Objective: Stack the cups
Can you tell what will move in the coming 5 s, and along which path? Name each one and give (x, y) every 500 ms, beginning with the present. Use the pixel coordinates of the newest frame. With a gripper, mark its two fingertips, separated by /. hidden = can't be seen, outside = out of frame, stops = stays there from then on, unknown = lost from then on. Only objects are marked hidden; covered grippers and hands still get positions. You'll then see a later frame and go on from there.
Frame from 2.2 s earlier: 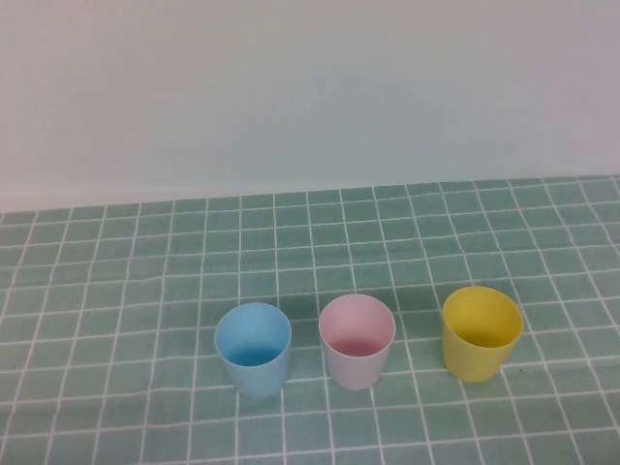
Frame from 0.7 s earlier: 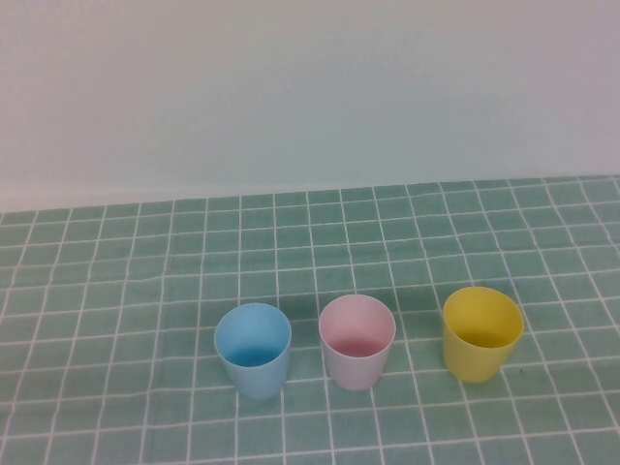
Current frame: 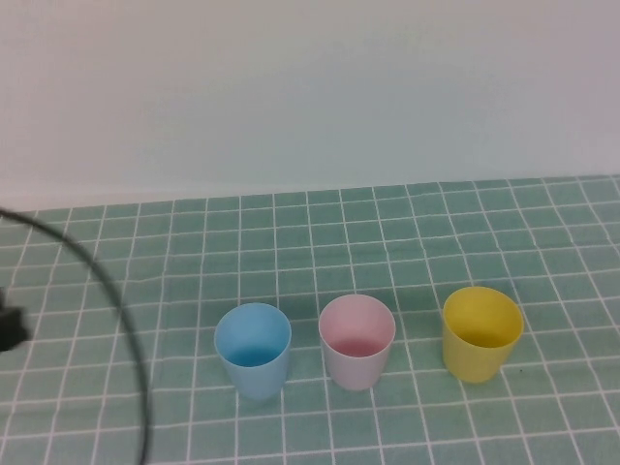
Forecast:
blue cup: (254, 350) (254, 350) (254, 350) (248, 350) (303, 248) (343, 277) (356, 313) (356, 328) stops
robot's left gripper: outside/(0, 304) (169, 289)/(199, 293) (194, 305)/(226, 311) (215, 342)/(218, 342) (248, 225)/(248, 225) (329, 266)/(329, 266) (327, 275)/(329, 276) (313, 270)/(322, 275) (219, 139)/(219, 139) (105, 287)/(105, 287) (88, 317)/(88, 317)
robot's right gripper: outside outside outside outside outside outside outside outside outside (571, 305)/(574, 302) (500, 309)/(525, 292)

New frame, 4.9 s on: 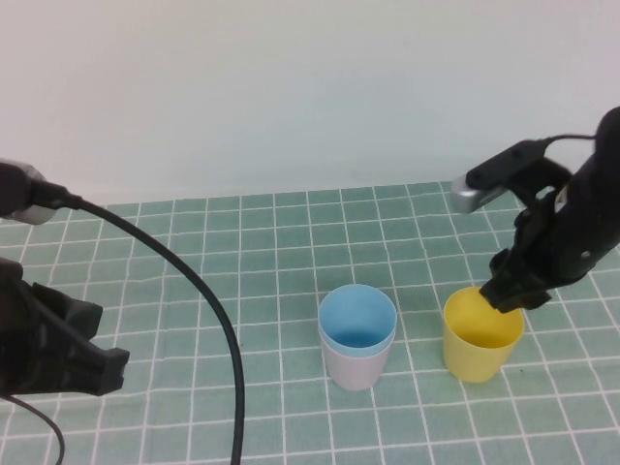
yellow cup: (481, 333) (487, 303) (449, 255) (374, 261) (366, 286) (363, 299) (359, 313) (357, 322) stops
robot's left gripper: (88, 317)/(88, 317) (86, 320)/(86, 320) (80, 321)/(80, 321) (73, 325)/(73, 325) (34, 317)/(34, 317) outside outside outside outside outside outside
robot's right gripper: (500, 302)/(525, 284) (508, 322)/(515, 317) (449, 183)/(451, 182) (396, 243)/(398, 242) (379, 271)/(381, 270) (376, 276)/(387, 268) (409, 174)/(419, 166) (481, 62)/(481, 62) (495, 53)/(495, 53) outside outside

